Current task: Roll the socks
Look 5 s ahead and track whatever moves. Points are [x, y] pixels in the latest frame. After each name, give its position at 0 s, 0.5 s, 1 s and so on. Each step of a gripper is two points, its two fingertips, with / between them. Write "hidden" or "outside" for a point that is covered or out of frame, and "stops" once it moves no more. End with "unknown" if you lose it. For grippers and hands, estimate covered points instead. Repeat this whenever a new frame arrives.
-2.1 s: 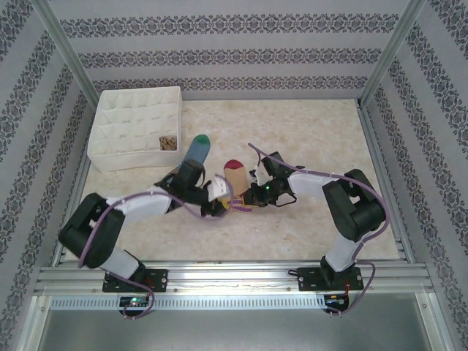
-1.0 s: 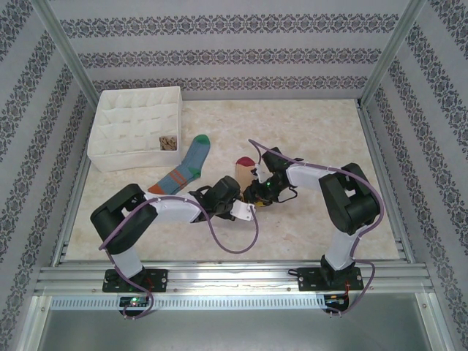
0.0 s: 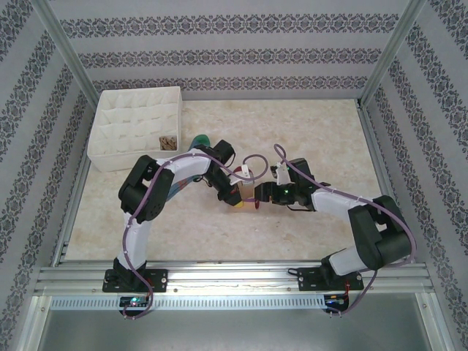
tan sock with red toe: [247, 192] [244, 192] [243, 191] [241, 191] [240, 190] [241, 193] [242, 195] [244, 197] [249, 199] [264, 206] [259, 203]
robot's left gripper: [241, 204]/[241, 205] [240, 204]/[240, 204] [237, 200]/[238, 204] [236, 203]/[236, 217] [240, 204]/[239, 210] [243, 211]/[244, 211] [241, 207]/[241, 208] [238, 205]/[238, 205] [244, 205]/[244, 206] [251, 207]/[252, 214] [244, 209]/[243, 222]
robot's right gripper: [253, 194]/[263, 196] [244, 199]/[253, 200] [248, 201]/[249, 201] [248, 201]/[249, 202] [248, 203]/[250, 203] [248, 203]/[258, 205] [243, 196]/[252, 197] [242, 199]/[249, 199] [251, 202]/[252, 202] [267, 215]/[268, 215] [259, 211]/[260, 212]

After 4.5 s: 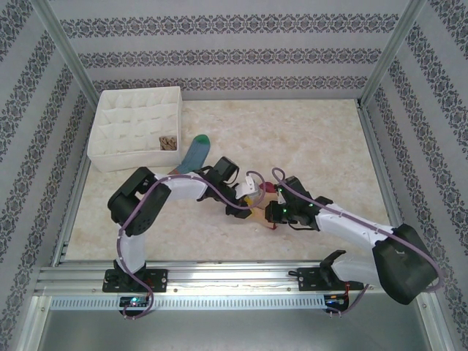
tan sock with red toe: [264, 206] [259, 203] [254, 200] [258, 203] [255, 203] [253, 202] stops
robot's left gripper: [252, 207]/[252, 214] [243, 209]/[243, 222] [252, 209]/[250, 217] [252, 213]/[252, 213] [249, 210]/[249, 211] [248, 208]/[248, 211] [242, 205]/[243, 210] [243, 208]/[241, 220] [246, 210]/[246, 210] stops
robot's right gripper: [267, 215]/[268, 215] [259, 211]/[260, 212] [256, 211]/[258, 212] [258, 209]/[270, 212] [255, 204]/[266, 207] [254, 205]/[260, 206] [252, 206]/[255, 206] [251, 206]/[254, 206] [251, 205]/[256, 206] [254, 204]/[266, 205] [251, 203]/[261, 203]

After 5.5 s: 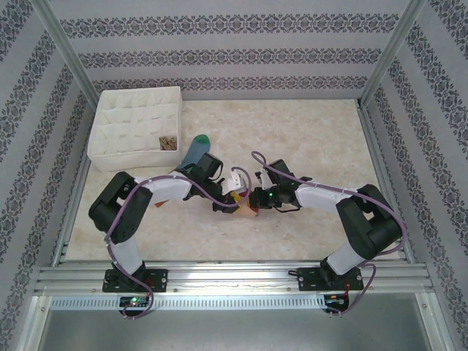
robot's left gripper: [239, 201]/[240, 208] [242, 206]/[241, 219] [244, 206]/[244, 206] [247, 203]/[247, 203] [245, 202]/[245, 205] [237, 201]/[237, 213] [242, 200]/[241, 211] [245, 204]/[245, 205] [247, 205]/[247, 206] [242, 205]/[244, 212] [238, 203]/[239, 218]
robot's right gripper: [250, 203]/[252, 203] [250, 203]/[251, 203] [250, 202]/[258, 202] [253, 195]/[265, 196] [249, 201]/[256, 202] [248, 201]/[252, 202] [248, 201]/[252, 202] [251, 199]/[263, 203] [253, 200]/[264, 204] [250, 202]/[254, 204] [250, 202]/[253, 204]

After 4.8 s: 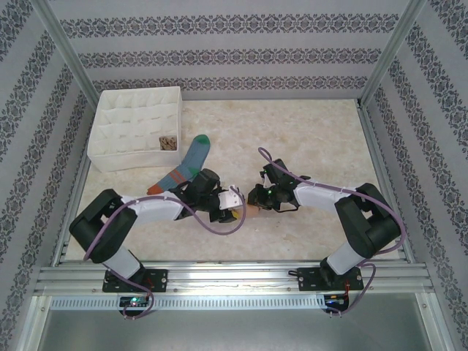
tan sock with red toe: [249, 209] [249, 208] [249, 207] [250, 207] [251, 207] [249, 206] [242, 188] [230, 162] [218, 154] [205, 145] [199, 143]
blue sock with green toe and orange cuff: [184, 171] [184, 171] [184, 171] [184, 171] [184, 171] [184, 171] [184, 171] [185, 172] [188, 174] [191, 177] [195, 181]
white compartment organizer box: [137, 128] [137, 128] [137, 128] [137, 128] [137, 128] [137, 128] [137, 128] [138, 129] [140, 131] [142, 134] [147, 137]
robot's left gripper: [236, 203]/[237, 215] [242, 203]/[242, 218] [244, 207]/[244, 208] [244, 206]/[245, 208] [244, 205]/[245, 208] [243, 206]/[244, 209] [228, 178]/[238, 202] [168, 134]/[194, 142] [149, 136]/[166, 134] [166, 147]/[178, 147] [186, 163]/[199, 165]
robot's right gripper: [250, 202]/[254, 204] [250, 202]/[254, 204] [249, 200]/[262, 206] [248, 198]/[262, 207] [244, 197]/[257, 207] [245, 199]/[249, 202] [245, 176]/[249, 177] [226, 139]/[230, 139] [191, 113]/[195, 112] [193, 119]/[197, 118] [209, 128]/[213, 127]

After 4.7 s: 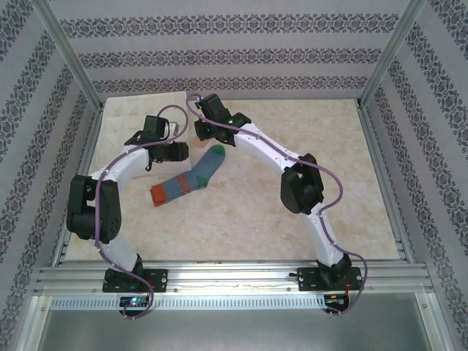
tan sock with red toe: [200, 142] [198, 143] [195, 145] [194, 146] stops
blue sock with green toe and orange cuff: [192, 178] [197, 183] [203, 188] [206, 192] [206, 192] [206, 192] [206, 192] [206, 192] [206, 192] [221, 187] [240, 181]
white compartment organizer box: [143, 135] [150, 139] [156, 144] [160, 146] stops
robot's left gripper: [173, 152]/[185, 152] [184, 160]/[198, 162] [168, 150]/[182, 149] [172, 157]/[178, 155] [170, 161]/[176, 158] [169, 161]/[175, 159] [169, 161]/[175, 158] [167, 149]/[175, 146] [161, 160]/[169, 158] [159, 183]/[167, 182] [159, 187]/[168, 185]
robot's right gripper: [201, 128]/[205, 127] [210, 127]/[214, 126] [192, 127]/[196, 125] [190, 131]/[193, 129] [190, 138]/[193, 135] [184, 147]/[191, 140] [179, 144]/[192, 135] [181, 125]/[194, 121] [208, 162]/[222, 161] [215, 184]/[226, 184] [249, 161]/[259, 163]

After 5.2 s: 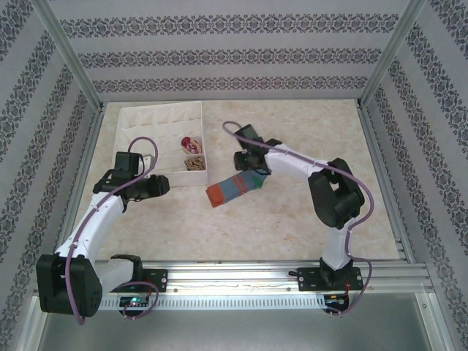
blue sock with green toe and orange cuff: [247, 179] [248, 178] [248, 179] [250, 183] [252, 187] [253, 189] [254, 192] [254, 192] [256, 189] [258, 188] [260, 186]
robot's left gripper: [158, 187]/[167, 186] [169, 192]/[177, 191] [167, 193]/[176, 191] [195, 188]/[201, 190] [219, 196]/[223, 208] [225, 205]/[227, 218] [232, 205]/[234, 214] [232, 215]/[232, 219] [239, 214]/[239, 214] [245, 209]/[246, 209] [245, 211]/[245, 211]
robot's right gripper: [240, 163]/[250, 162] [212, 198]/[222, 191] [214, 202]/[219, 198] [226, 208]/[227, 208] [235, 217]/[235, 217] [237, 220]/[237, 220] [239, 223]/[239, 223] [240, 223]/[241, 223] [243, 218]/[251, 217] [255, 218]/[264, 218] [254, 218]/[263, 218]

